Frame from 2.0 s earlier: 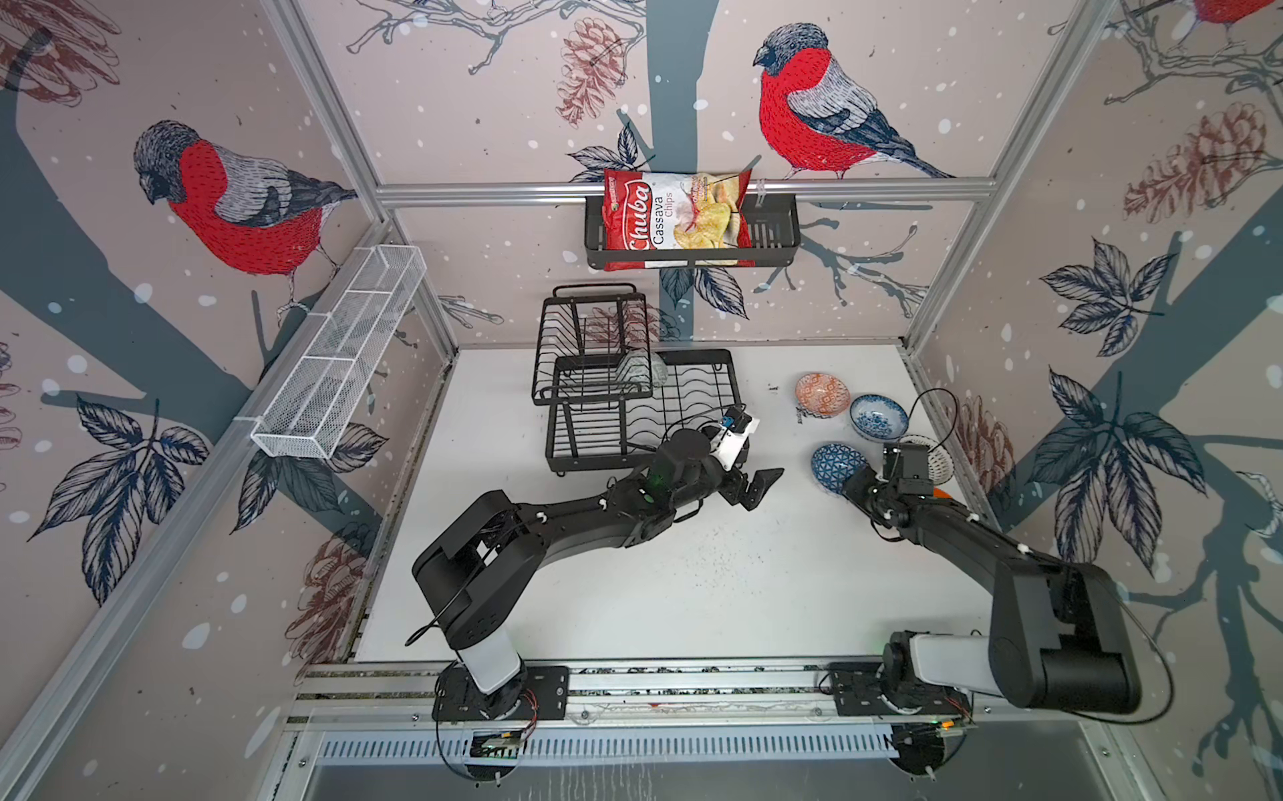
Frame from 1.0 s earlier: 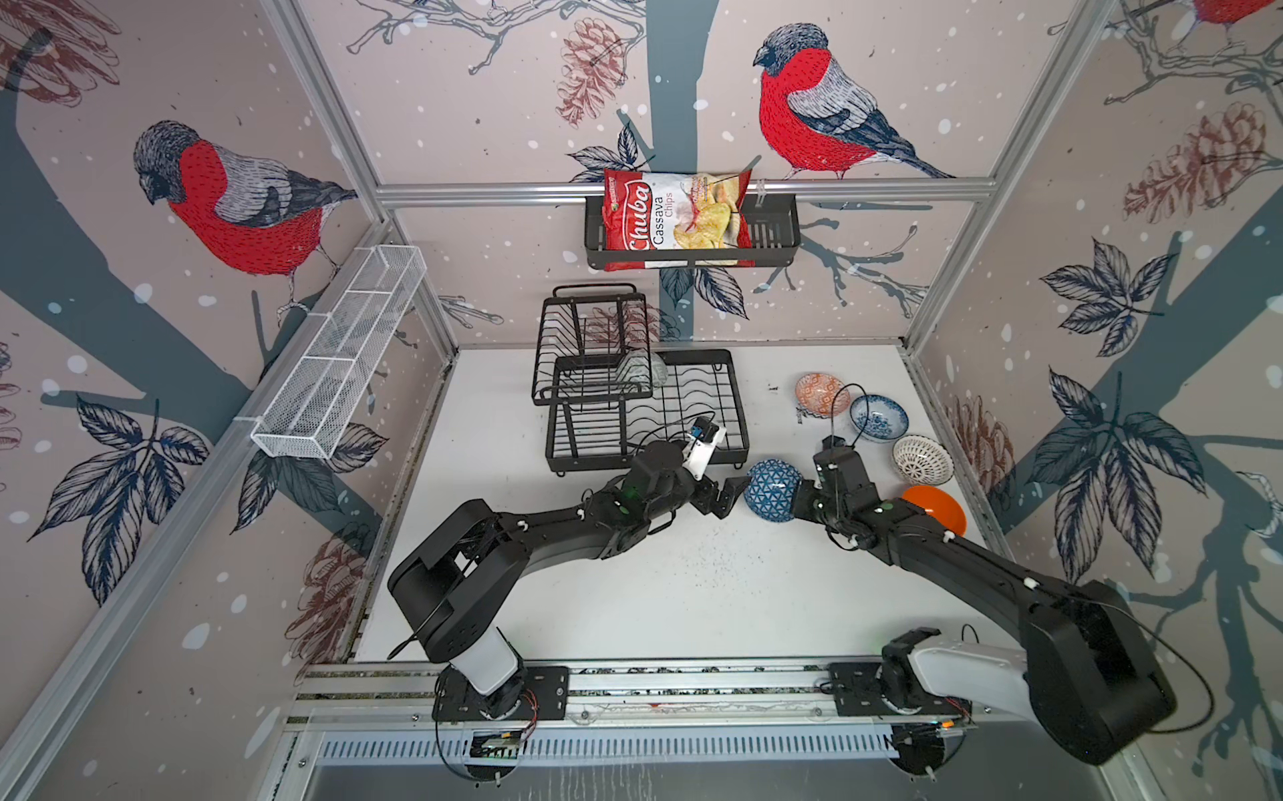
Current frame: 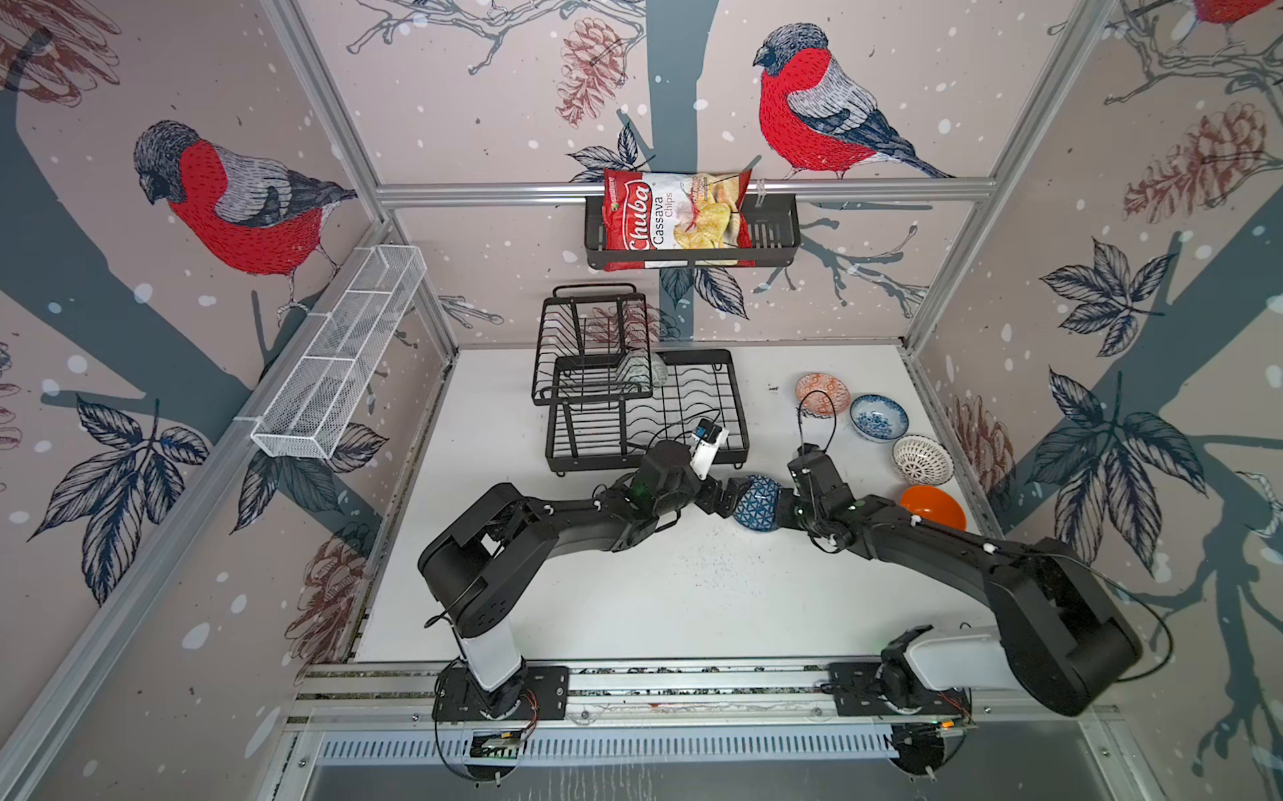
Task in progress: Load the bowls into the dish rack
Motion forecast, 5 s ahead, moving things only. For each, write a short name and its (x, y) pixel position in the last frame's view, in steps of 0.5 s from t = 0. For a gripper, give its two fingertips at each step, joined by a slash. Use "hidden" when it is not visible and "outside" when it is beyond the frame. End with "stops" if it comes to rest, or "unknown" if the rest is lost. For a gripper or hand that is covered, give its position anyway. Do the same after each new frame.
dark blue patterned bowl: (760, 503) (756, 503) (756, 503) (756, 503) (756, 503) (753, 506) (753, 508) (756, 470) (756, 416) (754, 398) (750, 397)
robot's left gripper: (715, 456)/(752, 483) (719, 457)/(754, 482) (714, 457)/(749, 474) (712, 474)/(749, 483) (702, 494)/(734, 502) (715, 500)/(730, 504) (725, 499)/(729, 500) (725, 458)/(729, 459) (722, 400)/(726, 401) (721, 382)/(725, 383) (715, 382)/(720, 383)
robot's right gripper: (778, 505)/(784, 506) (772, 499)/(782, 500) (783, 475)/(811, 481) (794, 458)/(839, 471) (805, 457)/(850, 472) (807, 459)/(853, 474) (808, 459)/(853, 475) (822, 457)/(867, 478) (853, 458)/(890, 483) (810, 355)/(839, 384) (762, 350)/(784, 379)

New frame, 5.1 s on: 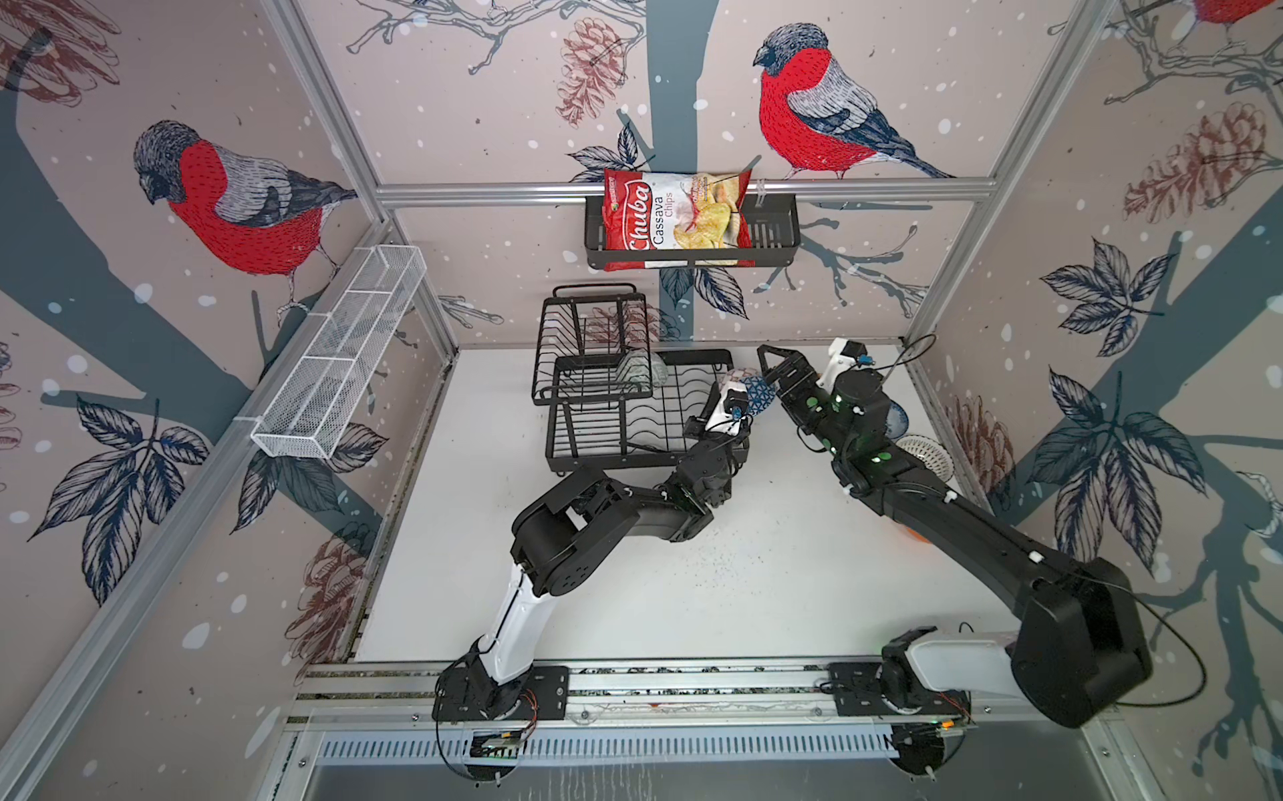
dark blue patterned bowl: (750, 396) (744, 396) (740, 395) (740, 396) (740, 396) (743, 394) (754, 388) (770, 383) (761, 386) (723, 390) (685, 390)
robot's left gripper: (717, 384)/(721, 385) (714, 384)/(718, 385) (714, 387)/(718, 388) (715, 392)/(719, 392) (716, 395)/(721, 396) (718, 395)/(725, 396) (725, 394)/(740, 397) (705, 379)/(735, 386) (664, 366)/(719, 379) (638, 366)/(690, 380) (625, 345)/(677, 361)
robot's right gripper: (761, 348)/(781, 377) (752, 353)/(762, 380) (744, 366)/(749, 385) (744, 371)/(746, 383) (739, 378)/(739, 380) (741, 378)/(742, 380) (758, 372)/(758, 374) (774, 369)/(774, 372) (771, 371)/(771, 373) (719, 376)/(720, 378) (686, 374)/(686, 376)

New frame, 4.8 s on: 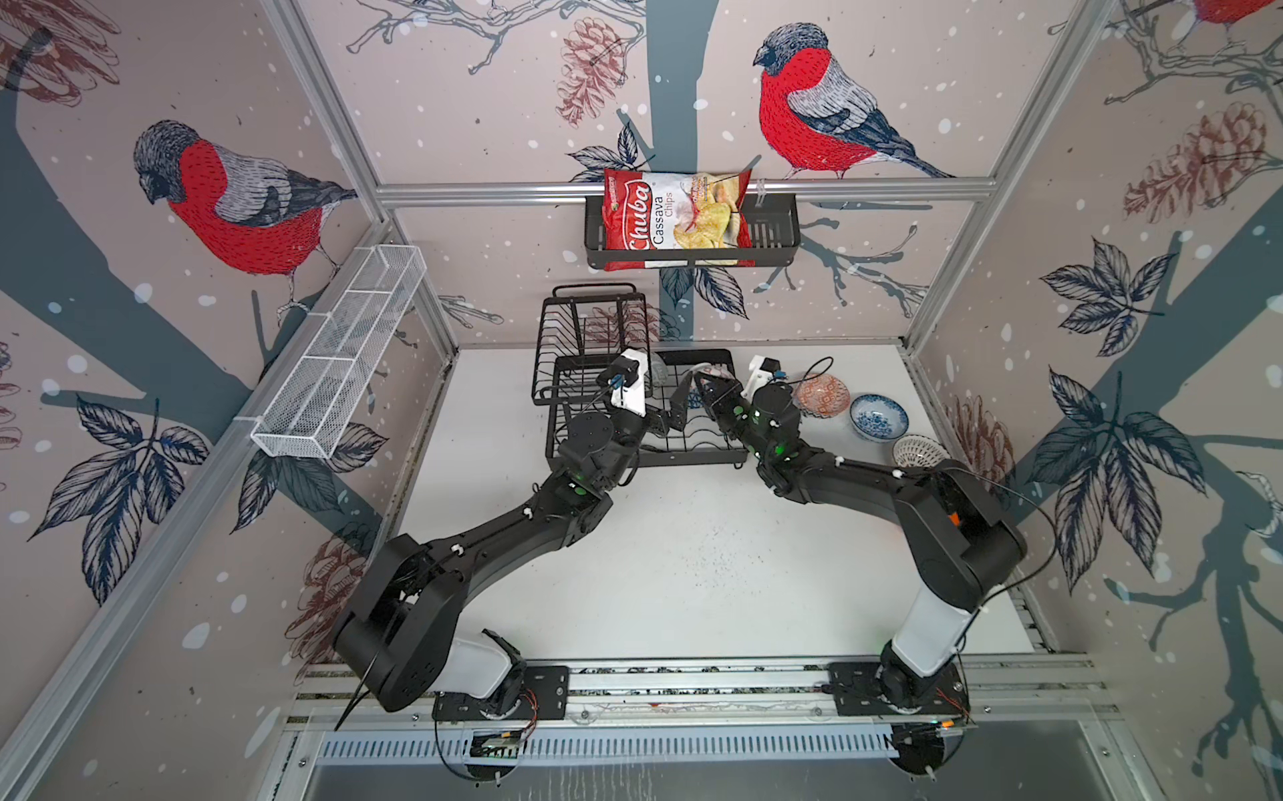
dark blue patterned bowl: (700, 390) (670, 390) (658, 390) hidden hidden hidden hidden hidden hidden hidden hidden
robot's left gripper: (637, 356)/(689, 373) (618, 348)/(669, 364) stops
robot's right gripper: (697, 374)/(698, 376) (671, 372)/(671, 373) (657, 369)/(657, 371) (644, 363)/(644, 365) (638, 364)/(638, 366) stops

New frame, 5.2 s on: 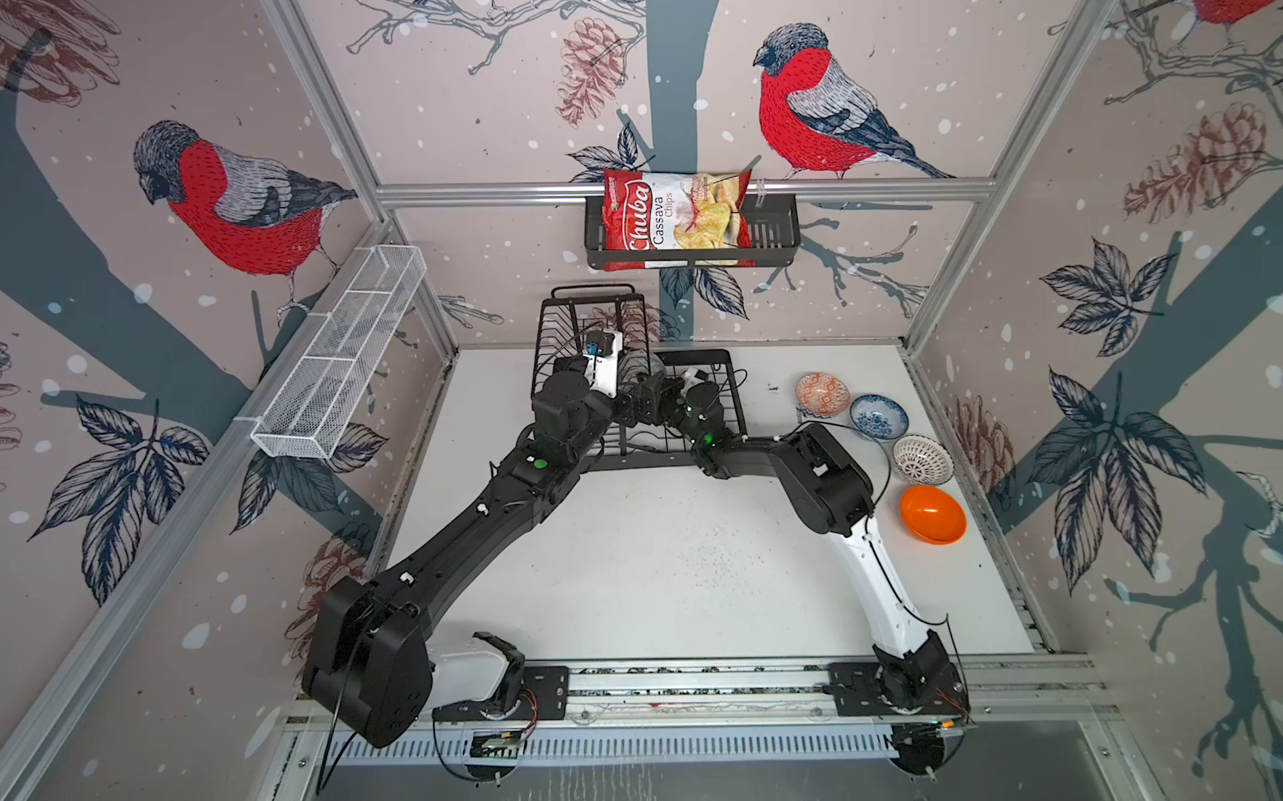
robot's left gripper: (612, 359)/(661, 373) (612, 359)/(662, 374) (612, 359)/(662, 374) (612, 359)/(661, 373) (613, 359)/(662, 374) (614, 360)/(663, 374) (615, 360)/(664, 375) (632, 359)/(678, 374) (705, 374)/(747, 391) (733, 417)/(773, 440) (744, 424)/(783, 451)
robot's right gripper: (639, 375)/(639, 377) (640, 378)/(640, 381) (641, 379)/(641, 386) (643, 379)/(643, 387) (645, 379)/(645, 388) (649, 376)/(649, 388) (662, 375)/(662, 392) (711, 359)/(718, 393) (786, 357)/(808, 387) (852, 421)/(890, 451) (883, 465)/(920, 500)

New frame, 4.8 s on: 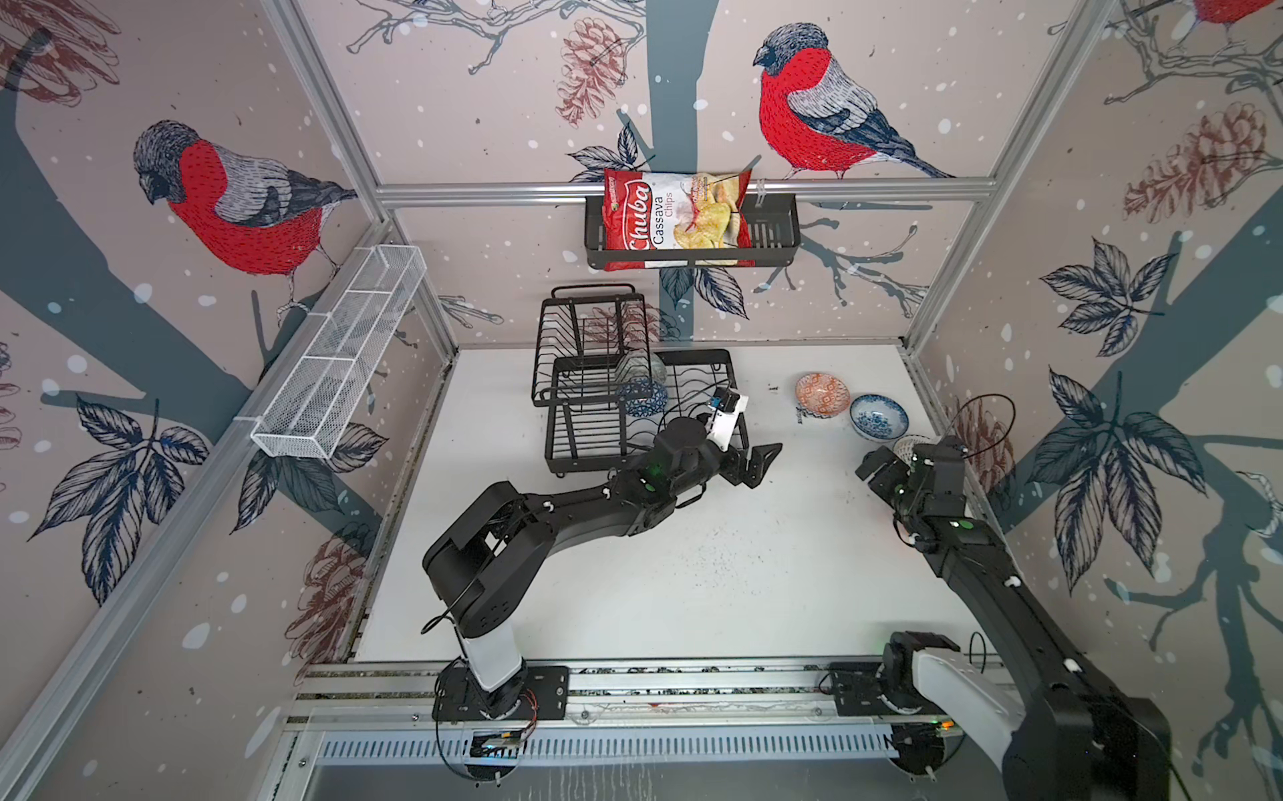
orange bowl: (932, 515) (932, 515) (930, 513) (912, 509) (894, 505) (872, 498) (850, 492) (803, 486) (789, 485) stops
robot's left gripper: (741, 421)/(780, 447) (742, 427)/(781, 454) (742, 424)/(782, 452) (743, 423)/(782, 451) (742, 423)/(782, 451) (742, 423)/(782, 451) (734, 419)/(775, 445) (695, 414)/(736, 429) stops
robot's right gripper: (869, 456)/(908, 490) (879, 473)/(912, 507) (878, 476)/(904, 502) (873, 479)/(894, 499) (849, 482)/(865, 495) (837, 483)/(845, 488) (821, 471)/(824, 473) (760, 475)/(764, 475) (754, 483)/(763, 485) (792, 465)/(818, 473) (795, 488)/(819, 497)

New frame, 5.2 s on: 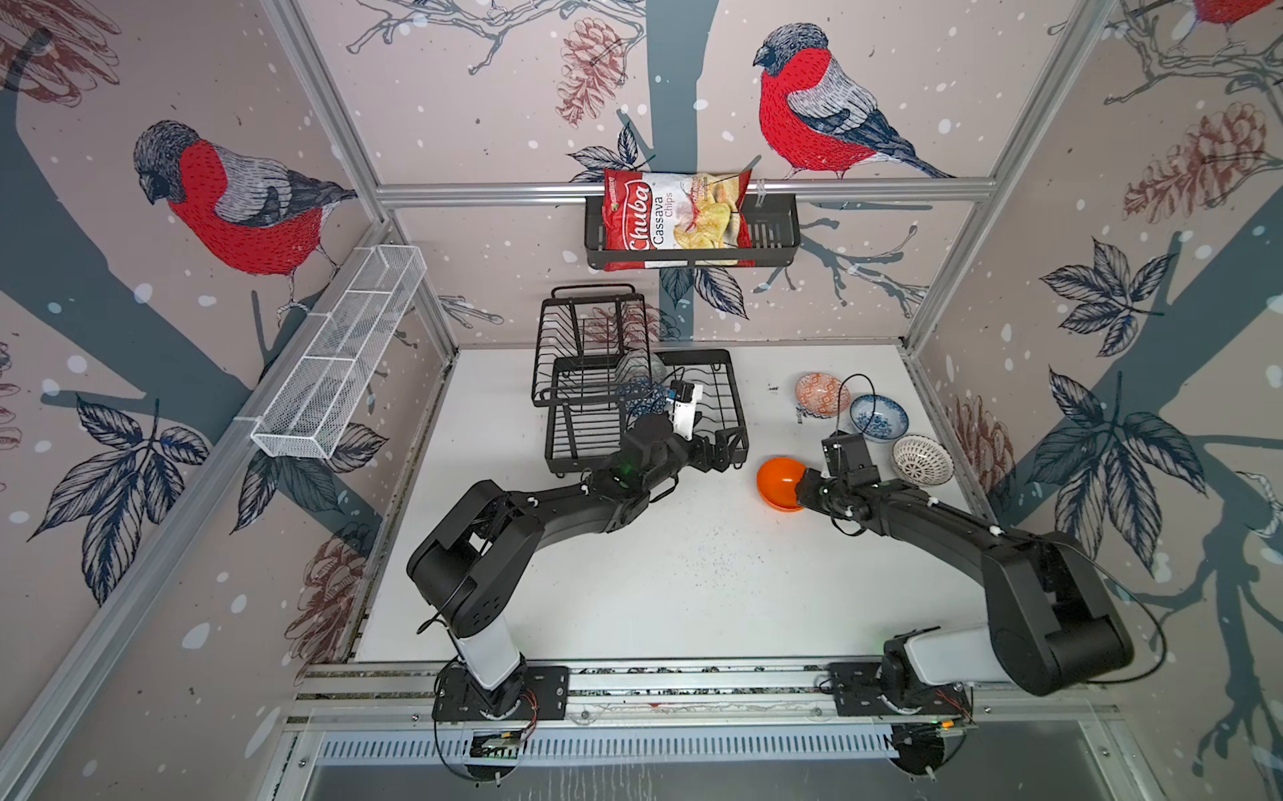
orange bowl: (786, 483) (778, 485) (784, 475) (796, 441) (790, 342) (778, 354) (769, 361) (761, 364) (757, 361) (746, 330) (736, 290)
robot's left gripper: (702, 415)/(742, 430) (705, 415)/(745, 431) (709, 415)/(748, 431) (726, 419)/(765, 440) (728, 320)/(774, 335) (718, 354)/(761, 368) (724, 359)/(755, 371) (737, 361)/(744, 363) (737, 355)/(741, 357) (719, 329)/(724, 330) (698, 278)/(702, 279)
robot's right gripper: (796, 488)/(812, 494) (799, 489)/(804, 491) (807, 479)/(810, 480) (819, 447)/(822, 448) (816, 346)/(819, 347) (802, 354)/(806, 355) (796, 361)/(799, 361) (786, 364)/(790, 365) (783, 363)/(787, 363) (749, 316)/(773, 319) (754, 261)/(806, 266)

